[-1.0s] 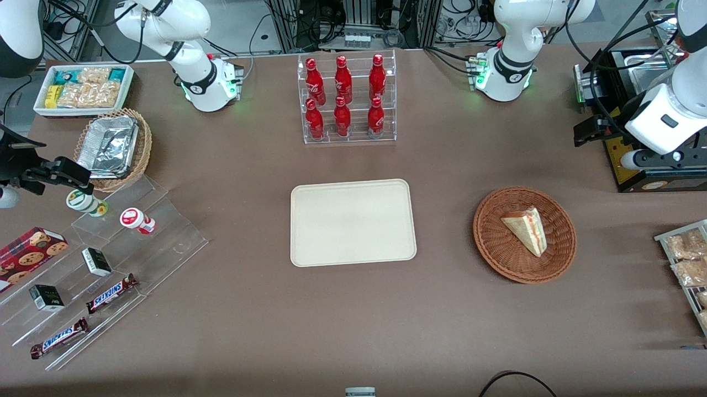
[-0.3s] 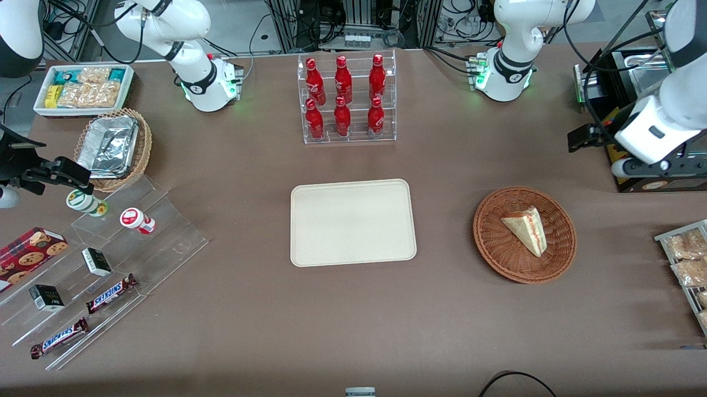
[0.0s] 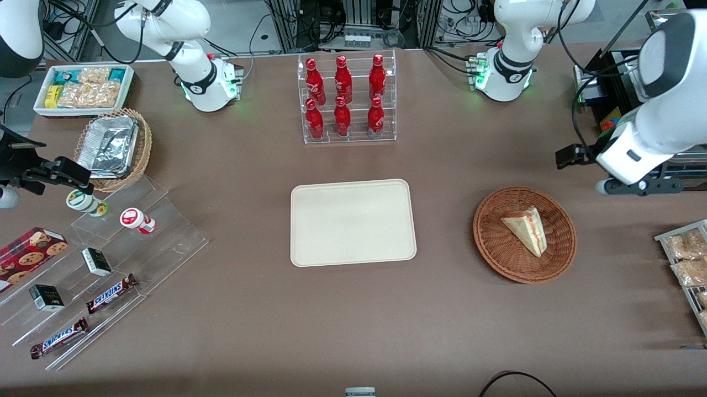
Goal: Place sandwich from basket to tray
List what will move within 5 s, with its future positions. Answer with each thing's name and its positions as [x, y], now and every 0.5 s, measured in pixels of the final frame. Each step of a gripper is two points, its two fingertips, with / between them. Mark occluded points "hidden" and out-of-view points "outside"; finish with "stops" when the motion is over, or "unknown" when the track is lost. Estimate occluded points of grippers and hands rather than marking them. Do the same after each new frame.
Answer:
triangular sandwich: [528, 229] [528, 229] [528, 229] [528, 229] [528, 229] [528, 229] [528, 229] [506, 225] [483, 221] [456, 218] [406, 221]
gripper: [559, 166]/[601, 165] [540, 191]/[576, 190] [533, 207]/[566, 204] [530, 223]/[556, 207] [527, 227]/[550, 209] [521, 228]/[544, 210] [521, 226]/[537, 214] [529, 223]/[536, 218] [514, 213]/[518, 211] [460, 202]/[465, 201] [407, 207]/[412, 206]

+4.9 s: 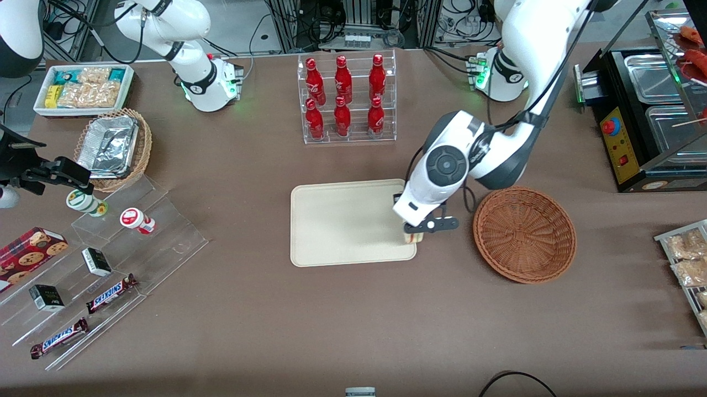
triangular sandwich: [411, 221] [379, 225] [365, 226] [358, 225] stops
gripper: [412, 205]/[417, 204] [384, 211]/[388, 211] [363, 215]/[367, 215] [356, 213]/[361, 213] [354, 212]/[359, 212] [350, 213]/[365, 211] [340, 214]/[370, 208] [345, 204]/[378, 198] [393, 213]/[428, 204] [452, 213]/[490, 206] [501, 208]/[540, 201]

